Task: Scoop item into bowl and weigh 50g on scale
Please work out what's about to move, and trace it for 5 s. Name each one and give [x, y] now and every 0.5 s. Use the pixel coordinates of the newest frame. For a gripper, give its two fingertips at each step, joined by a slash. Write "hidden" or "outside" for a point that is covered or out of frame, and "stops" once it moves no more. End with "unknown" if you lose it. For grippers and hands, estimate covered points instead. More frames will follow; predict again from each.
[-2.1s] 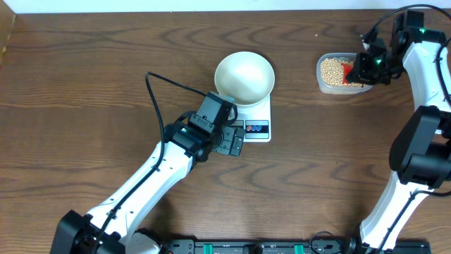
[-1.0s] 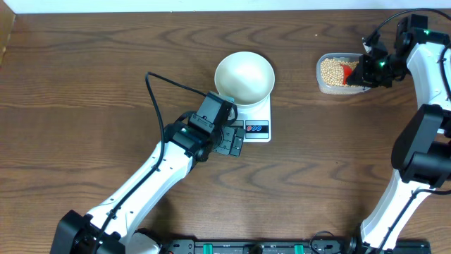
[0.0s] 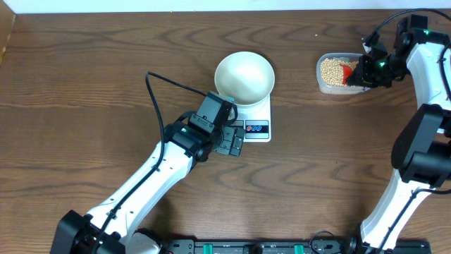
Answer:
red measuring scoop: [346, 74] [345, 74] [347, 75] [347, 74] [352, 73] [361, 70] [364, 67] [361, 65] [335, 63] [310, 61] [283, 66]
robot's right gripper: [347, 82]/[347, 82] [345, 84]/[345, 84] [351, 84]/[351, 84] [352, 83]/[352, 83] [359, 79]/[359, 79] [374, 80]/[374, 80] [375, 78]/[375, 78] [376, 75]/[376, 75] [370, 71]/[370, 71] [329, 68]/[329, 68] [285, 80]/[285, 80]

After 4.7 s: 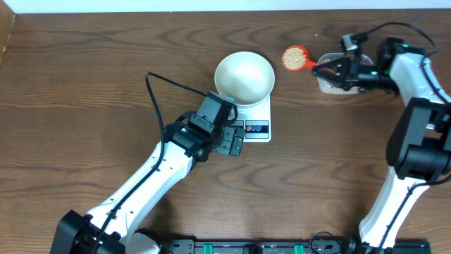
red measuring scoop: [300, 60] [272, 69] [251, 77] [251, 75] [252, 73] [255, 72] [255, 72] [255, 71] [255, 67] [251, 65] [256, 61]
robot's right gripper: [311, 71]/[311, 71] [275, 83]/[275, 83] [262, 82]/[262, 82] [260, 78]/[260, 78] [259, 77]/[259, 77] [262, 76]/[262, 76] [262, 76]/[262, 76] [262, 76]/[262, 76] [262, 73]/[262, 73] [256, 73]/[256, 73] [268, 66]/[268, 66]

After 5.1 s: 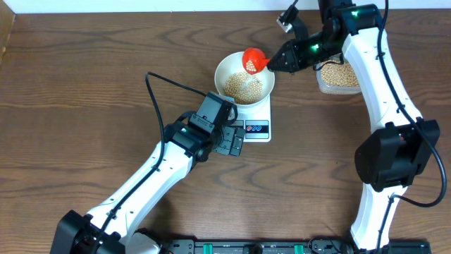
red measuring scoop: [257, 61] [256, 64] [254, 66] [250, 67] [247, 66] [247, 65] [252, 61] [255, 60] [276, 45] [346, 44] [354, 70]
robot's right gripper: [269, 67]/[269, 67] [263, 70]/[263, 70] [265, 71]/[265, 71] [258, 74]/[258, 74] [257, 72]/[257, 72] [253, 73]/[253, 73] [264, 65]/[264, 65] [265, 65]/[265, 65] [261, 62]/[261, 62] [354, 54]/[354, 54] [359, 79]/[359, 79]

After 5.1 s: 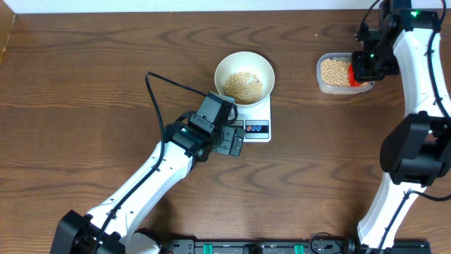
red measuring scoop: [355, 75] [342, 73] [345, 71] [352, 72] [357, 72] [357, 67] [353, 62] [341, 57] [318, 55] [286, 56] [259, 68]
robot's right gripper: [359, 79]/[359, 79] [345, 76]/[345, 76] [351, 76]/[351, 76] [363, 77]/[363, 77] [369, 79]/[369, 79] [369, 74]/[369, 74] [367, 70]/[367, 70] [353, 65]/[353, 65] [330, 63]/[330, 63] [299, 63]/[299, 63] [268, 73]/[268, 73]

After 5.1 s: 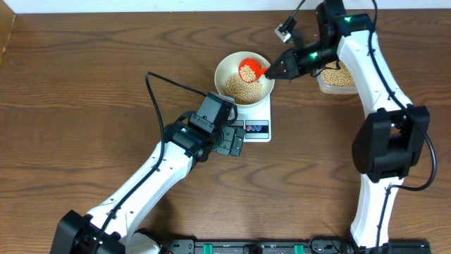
red measuring scoop: [254, 71] [251, 75] [253, 72] [247, 77] [254, 68] [252, 67] [254, 64] stops
robot's right gripper: [266, 75]/[266, 75] [262, 79]/[262, 79] [264, 76]/[264, 76] [257, 81]/[257, 81] [263, 73]/[263, 73] [259, 74]/[259, 74] [266, 68]/[266, 68] stops

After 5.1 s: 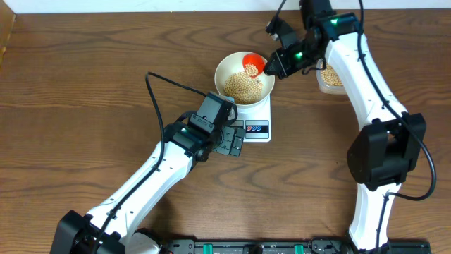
robot's right gripper: [265, 71]/[265, 71] [268, 73]/[268, 73] [263, 73]/[263, 73] [277, 64]/[277, 64] [277, 64]/[277, 64] [269, 70]/[269, 70] [262, 77]/[262, 77] stops

